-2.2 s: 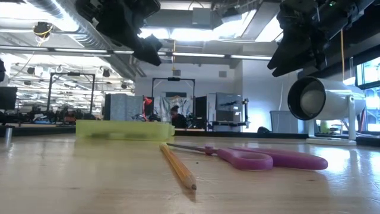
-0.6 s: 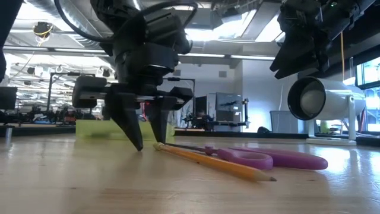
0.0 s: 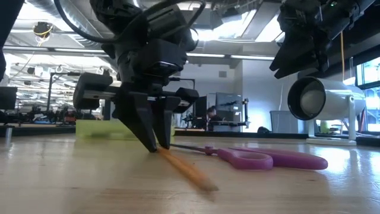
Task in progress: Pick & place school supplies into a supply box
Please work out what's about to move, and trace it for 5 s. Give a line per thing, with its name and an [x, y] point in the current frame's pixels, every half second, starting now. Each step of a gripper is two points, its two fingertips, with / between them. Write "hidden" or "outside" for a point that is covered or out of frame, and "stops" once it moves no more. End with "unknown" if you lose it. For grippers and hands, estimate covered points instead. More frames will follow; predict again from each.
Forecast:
orange pencil: [186, 168] [221, 162] [227, 150] [199, 114] [162, 91] [139, 119] [131, 121] [130, 121] [129, 126] [129, 133] [129, 133]
purple-handled scissors: [252, 156] [252, 156] [245, 153] [240, 153] stops
robot's left gripper: [154, 162]/[143, 163] [152, 163]/[145, 164] [150, 163]/[149, 163] [136, 108]/[135, 108] [126, 92]/[126, 92] [110, 117]/[110, 117] [104, 121]/[104, 121] [103, 121]/[103, 121] [103, 121]/[103, 121] [107, 116]/[107, 115] [148, 75]/[148, 69]
robot's right gripper: [270, 71]/[275, 78] [271, 71]/[276, 78] [271, 71]/[276, 78] [272, 71]/[276, 79] [269, 67]/[273, 76] [266, 64]/[271, 73] [266, 64]/[271, 73] [266, 64]/[271, 74] [267, 65]/[271, 74] [268, 64]/[272, 73] [264, 50]/[263, 62]

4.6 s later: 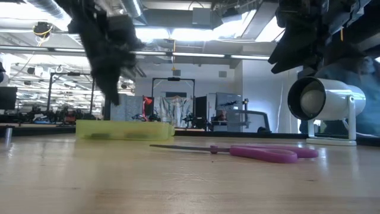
purple-handled scissors: [240, 153] [240, 153] [240, 153] [240, 153] [240, 153] [241, 150] [244, 145] [248, 126] hidden hidden hidden
robot's left gripper: [117, 106]/[117, 105] [153, 67]/[153, 60] [166, 4]/outside [163, 3]/outside [167, 11]/outside [167, 12]/outside [168, 13]/outside outside outside outside outside
robot's right gripper: [269, 64]/[272, 73] [267, 58]/[266, 69] [256, 86]/[253, 94] [263, 98]/[256, 106] [268, 125]/[263, 126] [275, 163]/[272, 158] [274, 168]/[273, 166] [268, 130]/[268, 130] outside/[241, 1] outside outside

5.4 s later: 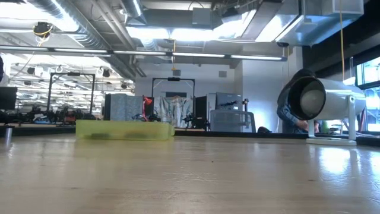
purple-handled scissors: hidden hidden hidden hidden hidden hidden [157, 66] [132, 101] [124, 116] [119, 122] [120, 127]
robot's left gripper: outside outside outside outside outside outside [136, 67]/[136, 67] [115, 95]/[115, 96] [106, 109]/[106, 110] [100, 115]/[99, 117] [108, 119]/[107, 123]
robot's right gripper: outside outside outside outside outside outside/[225, 1] [250, 30]/[255, 47] [248, 34]/[254, 49] stops

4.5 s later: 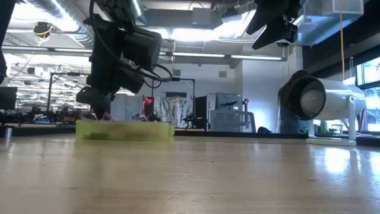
orange pencil: [129, 133] [129, 133] [129, 133] [129, 133] [129, 133] [129, 132] [129, 131] [133, 134] [133, 134] [119, 134] [83, 150]
purple-handled scissors: [119, 122] [120, 127] [121, 129] [121, 129] [121, 129] [121, 128] [121, 127] [123, 130] [113, 131] [80, 132] [40, 148]
translucent green supply box: [125, 130] [125, 130] [125, 130] [125, 130] [125, 130] [124, 129] [124, 128] [129, 131] [127, 131] [114, 128] [103, 137]
robot's left gripper: [100, 115]/[99, 117] [108, 119]/[107, 123] [120, 98]/[121, 101] [143, 97]/[143, 96] [135, 98]/[135, 98] [130, 114]/[127, 115] [124, 128]/[121, 130] [125, 131]/[124, 131] [125, 132]/[125, 132] [116, 125]/[115, 124] [81, 129]/[78, 128]
robot's right gripper: [248, 35]/[254, 49] [248, 35]/[254, 49] [247, 33]/[253, 48] [244, 34]/[251, 48] [243, 36]/[250, 48] [242, 38]/[250, 49] [242, 37]/[250, 49] [242, 37]/[250, 49] [243, 36]/[251, 49] [240, 45]/[247, 58] [229, 82]/[238, 91]

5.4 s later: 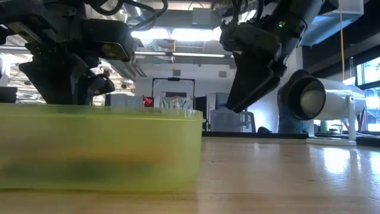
orange pencil: [80, 160] [81, 160] [81, 160] [81, 160] [81, 160] [81, 160] [81, 160] [81, 160] [81, 160] [84, 159] [88, 156]
robot's left gripper: [77, 129]/[70, 127] [87, 111]/[77, 105] [65, 79]/[52, 64] [37, 72]/[23, 53] [9, 74]/outside outside [11, 97]/outside [14, 136]/outside [28, 144]/outside [34, 142]/outside [41, 141]/[15, 143]
robot's right gripper: [227, 108]/[235, 112] [223, 105]/[229, 110] [212, 91]/[215, 101] [208, 88]/[212, 98] [207, 87]/[210, 98] [207, 89]/[209, 97] [210, 114]/[213, 116] [206, 115]/[210, 117] [197, 152]/[198, 147] [183, 153]/[182, 148] [172, 145]/[172, 138]

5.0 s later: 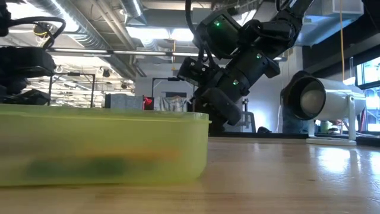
orange pencil: [88, 156] [95, 156] [100, 155] [101, 155] [102, 155] [104, 161] [113, 166] [118, 169] [124, 177] stops
purple-handled scissors: [40, 150] [46, 149] [52, 148] [56, 147] [58, 146] [58, 149] [65, 153] [66, 155] [69, 158] [64, 159] [64, 159]
translucent green supply box: [103, 146] [106, 146] [109, 145] [108, 141] [106, 135] [108, 127] [118, 124] [122, 114] [131, 112] [132, 112] [132, 109]
robot's left gripper: [41, 141]/[15, 143] [49, 140]/[28, 142] [53, 137]/[30, 142] [60, 129]/[42, 135] [70, 115]/[57, 121] [80, 107]/[70, 113] [93, 87]/[86, 92] [109, 62]/[103, 65] [112, 51]/[105, 53] [108, 36]/[99, 35] [92, 22]/[78, 17]
robot's right gripper: [172, 145]/[172, 138] [172, 146]/[173, 136] [173, 145]/[173, 131] [174, 142]/[175, 122] [175, 139]/[176, 117] [169, 130]/[169, 105] [172, 124]/[173, 100] [180, 108]/[181, 94] [187, 76]/[184, 75] [189, 75]/[185, 78] [194, 64]/[190, 74]

